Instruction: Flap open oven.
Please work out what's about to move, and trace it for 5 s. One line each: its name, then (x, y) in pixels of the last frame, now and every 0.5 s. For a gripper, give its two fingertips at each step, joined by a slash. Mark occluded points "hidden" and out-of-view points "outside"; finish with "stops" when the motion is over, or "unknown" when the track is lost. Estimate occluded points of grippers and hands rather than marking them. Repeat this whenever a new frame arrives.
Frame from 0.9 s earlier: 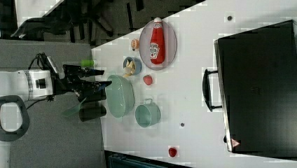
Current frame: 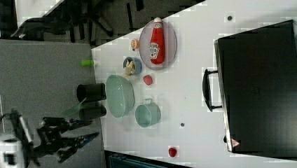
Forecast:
oven door with black handle: (218, 90) (218, 90) (218, 90) (218, 90) (218, 90) (218, 90) (216, 90) (212, 89) (208, 89) stops
black two-finger gripper: (92, 122)/(99, 134) (123, 113)/(129, 121) (154, 103)/(160, 109) (183, 95)/(188, 97) (195, 95)/(202, 96) (208, 96)/(215, 94) (210, 95)/(216, 92) (202, 92)/(207, 91) (195, 90)/(198, 89) (199, 92)/(201, 91) (197, 90)/(201, 89)

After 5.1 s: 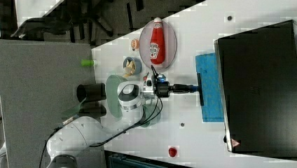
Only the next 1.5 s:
black two-finger gripper: (197, 89)/(201, 88) (182, 85)/(187, 85) (158, 80)/(162, 82) (133, 74)/(136, 78)

